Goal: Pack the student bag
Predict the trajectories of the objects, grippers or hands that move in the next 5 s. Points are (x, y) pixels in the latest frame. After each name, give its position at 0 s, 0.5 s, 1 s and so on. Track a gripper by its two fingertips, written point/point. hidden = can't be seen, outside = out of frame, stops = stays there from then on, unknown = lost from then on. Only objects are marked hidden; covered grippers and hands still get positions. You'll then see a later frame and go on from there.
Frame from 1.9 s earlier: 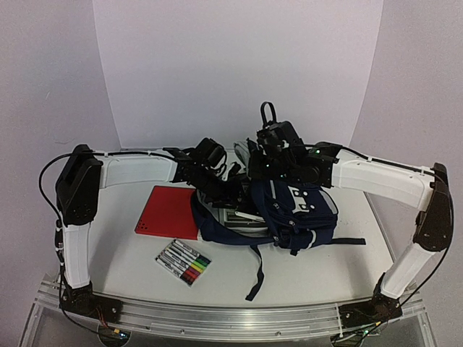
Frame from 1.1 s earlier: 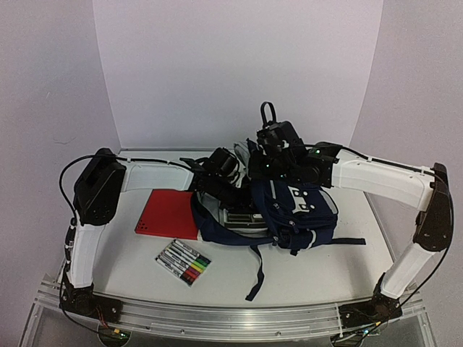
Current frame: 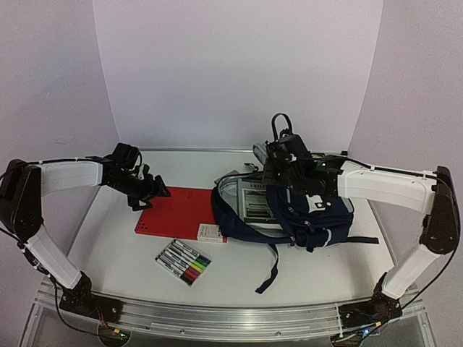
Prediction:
red folder with white label: (184, 213) (184, 213) (184, 213) (184, 212) (184, 212) (184, 211) (180, 211) (173, 216) (174, 227) stops
left gripper: (152, 207)/(171, 195) (130, 229)/(148, 213) (135, 228)/(151, 214) (136, 227)/(152, 216) (137, 225)/(152, 215) (137, 225)/(151, 215) (132, 227)/(144, 219) (124, 237)/(135, 229) (120, 237)/(138, 222) (125, 236)/(139, 226) (127, 236)/(140, 229)
right gripper: (264, 175)/(267, 179) (235, 176)/(236, 198) (203, 231)/(211, 241) (202, 228)/(208, 244) (202, 228)/(211, 243) (202, 223)/(212, 241) (203, 219)/(212, 237) (203, 225)/(211, 236) (199, 239)/(208, 248) (204, 244)/(218, 251) (204, 241)/(217, 249)

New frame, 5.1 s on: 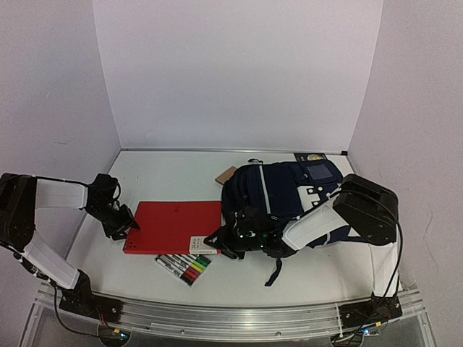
red folder with white label: (176, 227) (191, 215) (203, 224) (189, 236) (179, 242) (178, 239) (178, 235) (175, 228) (177, 219) (191, 202) (198, 203)
pack of colored markers: (183, 262) (197, 266) (209, 270) stops
left gripper: (127, 236)/(140, 229) (123, 200)/(139, 186) (126, 179)/(141, 159) (127, 218)/(143, 199) (128, 245)/(144, 228) (129, 244)/(142, 231) (131, 243)/(140, 233) (131, 243)/(141, 232) (130, 234)/(142, 222) (127, 187)/(143, 174) (147, 165)/(161, 155)
right gripper: (204, 241)/(217, 249) (222, 191)/(230, 203) (239, 150)/(253, 165) (231, 192)/(246, 204) (223, 225)/(237, 234) (221, 226)/(234, 236) (218, 225)/(229, 236) (210, 217)/(219, 228) (204, 206)/(213, 215) (214, 182)/(219, 186) (221, 174)/(224, 177)

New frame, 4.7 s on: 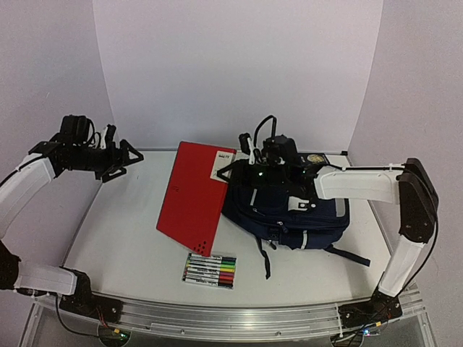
red folder with white label: (196, 197) (199, 207) (202, 217) (203, 223) (207, 228) (208, 232) (208, 237) (178, 192) (163, 180) (155, 180) (147, 179)
left gripper: (126, 171)/(143, 158) (161, 161)/(173, 152) (190, 160)/(196, 157) (193, 174)/(197, 173) (192, 180)/(196, 179) (189, 184)/(193, 183) (188, 189)/(192, 188) (148, 158)/(151, 156) (130, 153)/(133, 150) (120, 156)/(123, 153) (111, 159)/(114, 156)
right gripper: (217, 173)/(221, 176) (223, 174)/(226, 177) (227, 176)/(230, 179) (228, 182)/(231, 185) (230, 188)/(233, 191) (231, 192)/(234, 195) (230, 194)/(233, 197) (239, 161)/(240, 175) (238, 162)/(240, 176) (234, 174)/(238, 184) (230, 185)/(235, 192)

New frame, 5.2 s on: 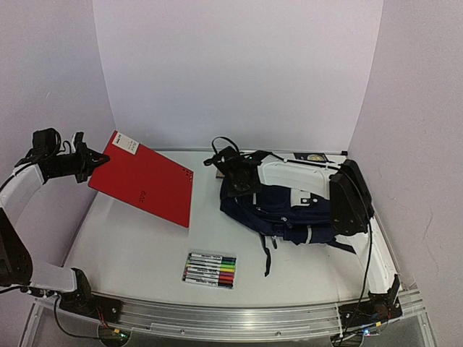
navy blue backpack: (285, 202) (278, 202) (271, 202) (266, 202) (262, 201) (257, 200) (256, 201) (255, 202) (252, 205) stops
red folder with white label: (144, 179) (163, 182) (183, 185) (201, 187) (219, 188) (236, 190) (250, 196) hidden hidden hidden hidden
grey magazine: hidden hidden (243, 207) (241, 206) (237, 206) (234, 205) (233, 205) hidden hidden hidden hidden
left gripper: (107, 160)/(110, 158) (125, 164)/(128, 161) (143, 167)/(146, 164) (161, 171)/(164, 168) (179, 175)/(182, 172) (197, 179)/(200, 177) (215, 190)/(218, 187) (206, 190)/(213, 184) (182, 183)/(195, 171) (174, 184)/(189, 170) (182, 191)/(194, 178)
right gripper: (229, 190)/(234, 195) (234, 181)/(238, 186) (239, 172)/(242, 177) (239, 169)/(242, 174) (237, 169)/(239, 174) (234, 168)/(237, 174) (229, 171)/(232, 176) (231, 161)/(234, 171) (236, 144)/(240, 162) (255, 141)/(260, 159) (286, 151)/(293, 162)

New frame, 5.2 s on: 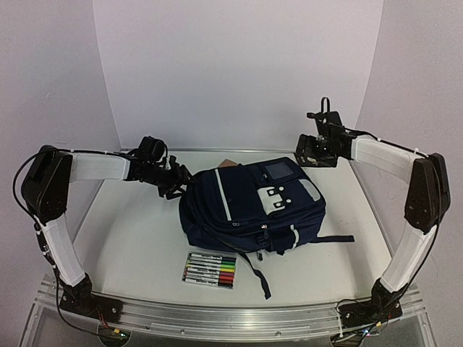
navy blue backpack: (251, 206) (239, 204) (204, 197) (183, 194) (182, 197) (182, 197) (189, 197) (206, 197) (223, 197) stops
red folder with white label: hidden hidden hidden (181, 196) (182, 199) (182, 200) (189, 199) (207, 198) (224, 197) hidden hidden
black book with gold emblem: (314, 160) (314, 160) (313, 160) (313, 160) (312, 160) (312, 159) (312, 162) (312, 171) (312, 179) hidden hidden
small tan wallet: (228, 167) (228, 167) hidden hidden hidden hidden hidden hidden (197, 154) stops
grey magazine: hidden hidden hidden (166, 200) (166, 203) (166, 204) (172, 204) (189, 203) (204, 202) hidden hidden
left gripper: (184, 193)/(195, 181) (176, 182)/(179, 179) (144, 174)/(147, 170) (124, 172)/(126, 169) (123, 176)/(125, 173) (124, 176)/(126, 173) (133, 173)/(135, 170) (155, 166)/(157, 163) (175, 160)/(177, 157) (171, 164)/(173, 161) (168, 168)/(170, 165)
right gripper: (296, 154)/(304, 163) (299, 157)/(309, 163) (299, 159)/(308, 164) (297, 159)/(305, 165) (297, 164)/(307, 166) (292, 154)/(303, 159) (291, 150)/(301, 158) (296, 160)/(306, 168) (300, 170)/(310, 179) (284, 190)/(291, 201) (268, 210)/(273, 223)

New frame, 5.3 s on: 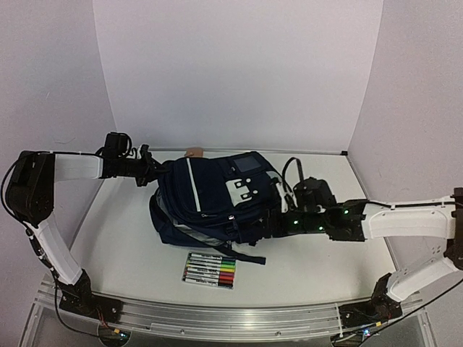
navy blue backpack: (219, 200) (219, 200) (219, 200) (221, 200) (229, 200) (231, 198) (231, 199) (231, 199) (233, 197) (235, 195) (237, 194)
left gripper: (166, 171)/(168, 168) (166, 171)/(168, 168) (166, 171)/(168, 168) (169, 171)/(171, 168) (180, 171)/(182, 168) (182, 163)/(194, 153) (148, 174)/(166, 162) (167, 214)/(179, 200) (182, 215)/(190, 205) (197, 215)/(202, 207) (210, 214)/(212, 210)
right gripper: (259, 223)/(262, 236) (246, 230)/(251, 244) (231, 238)/(239, 253) (219, 241)/(228, 255) (182, 245)/(195, 264) (201, 226)/(211, 244) (208, 249)/(222, 260) (203, 244)/(209, 247) (210, 234)/(215, 238) (218, 225)/(223, 230) (224, 216)/(229, 223)

